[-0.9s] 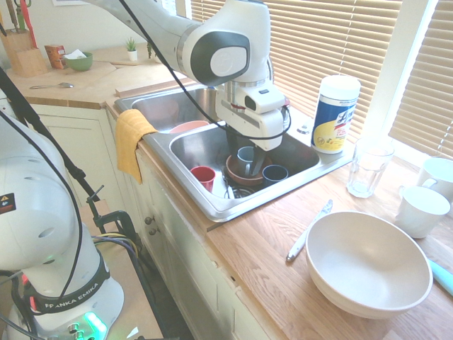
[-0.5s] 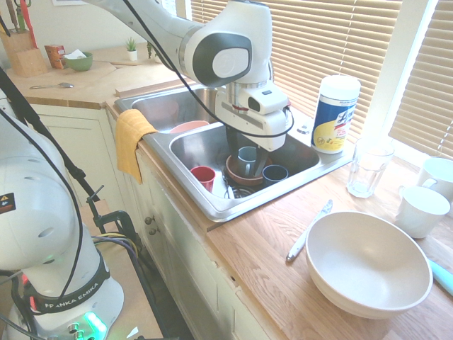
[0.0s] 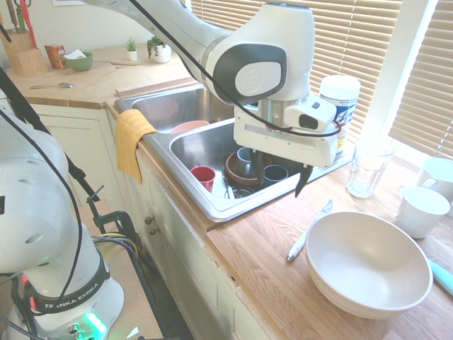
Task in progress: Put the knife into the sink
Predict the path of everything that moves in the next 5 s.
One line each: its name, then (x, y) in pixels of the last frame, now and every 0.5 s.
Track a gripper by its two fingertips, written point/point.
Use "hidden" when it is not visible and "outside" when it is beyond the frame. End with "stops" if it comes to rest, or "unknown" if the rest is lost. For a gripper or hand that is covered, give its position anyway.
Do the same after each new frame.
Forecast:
silver table knife: (309, 230) (309, 230) (309, 230) (309, 230) (310, 228) (310, 227) (301, 213) (277, 181) (253, 149) (256, 165) (253, 172)
large beige bowl: (369, 264) (378, 273) (392, 284) stops
gripper: (299, 195)/(266, 184) (314, 232)/(280, 218) (319, 247)/(283, 232) (320, 250)/(287, 235) (313, 248)/(294, 239) (306, 244)/(301, 242) (306, 212)/(304, 211) (265, 157)/(264, 157) (241, 156)/(240, 155) (246, 171)/(245, 171) (244, 176)/(244, 176)

